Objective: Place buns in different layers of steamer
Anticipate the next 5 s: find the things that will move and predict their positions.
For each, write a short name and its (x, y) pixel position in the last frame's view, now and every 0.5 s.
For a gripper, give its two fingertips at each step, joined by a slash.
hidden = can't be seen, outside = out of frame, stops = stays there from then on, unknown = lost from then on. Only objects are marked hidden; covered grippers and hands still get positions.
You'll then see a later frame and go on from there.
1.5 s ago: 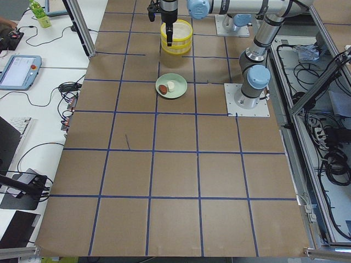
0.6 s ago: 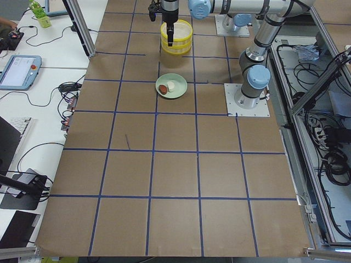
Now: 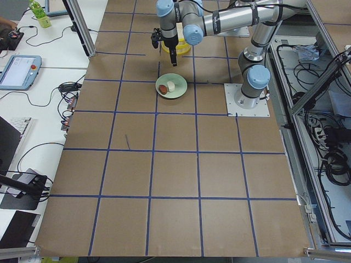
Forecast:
white bun: (171, 86) (171, 86) (171, 86) (171, 86) (171, 86) (171, 86) (170, 79) (169, 69) (169, 60) (171, 51) (174, 42)
yellow steamer layer: (177, 32) (176, 31) (175, 31) (175, 29) (173, 21) (172, 14) (172, 10) (172, 7) stops
robot's left gripper: (175, 65)/(174, 54) (171, 84)/(168, 73) (166, 92)/(164, 82) (167, 92)/(164, 82) (170, 89)/(167, 78) (175, 90)/(172, 80) (171, 88)/(170, 85) (169, 80)/(169, 79) (170, 55)/(169, 54) (173, 39)/(173, 38) (175, 38)/(173, 34)
robot's right gripper: (175, 18)/(174, 11) (174, 26)/(174, 19) (174, 26)/(174, 22) (173, 23)/(173, 23) (172, 19)/(172, 18) (169, 5)/(169, 4) outside stops

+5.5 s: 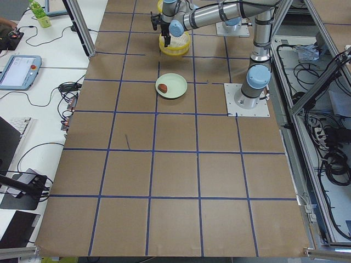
brown bun: (163, 88) (163, 88) (163, 88) (163, 88) (163, 88) (163, 86) (163, 77) (163, 68) (166, 56) (171, 41) (176, 27)
yellow steamer layer: (172, 7) (173, 17) (173, 26) (174, 31) (174, 31) stops
robot's left gripper: (165, 48)/(162, 38) (157, 73)/(156, 62) (162, 86)/(160, 75) (163, 91)/(161, 81) (164, 92)/(162, 83) (162, 88)/(162, 87) (163, 78)/(163, 77) (164, 68)/(164, 67) (163, 53)/(163, 52) (169, 36)/(168, 35) (176, 28)/(175, 27)
robot's right gripper: (168, 1)/(168, 1) (167, 14)/(167, 13) (169, 22)/(169, 21) (170, 24)/(170, 23) (170, 24)/(170, 23) (172, 24)/(172, 23) (173, 24)/(172, 23) (172, 25)/(171, 20) (171, 9)/(169, 2) outside outside

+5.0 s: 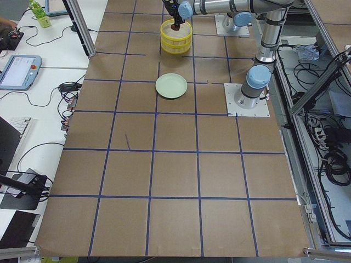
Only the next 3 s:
robot's left gripper: (176, 28)/(175, 27) (176, 28)/(172, 21) (167, 32)/(166, 21) (157, 45)/(160, 35) (162, 56)/(164, 45) (165, 54)/(167, 43) (168, 49)/(170, 38)

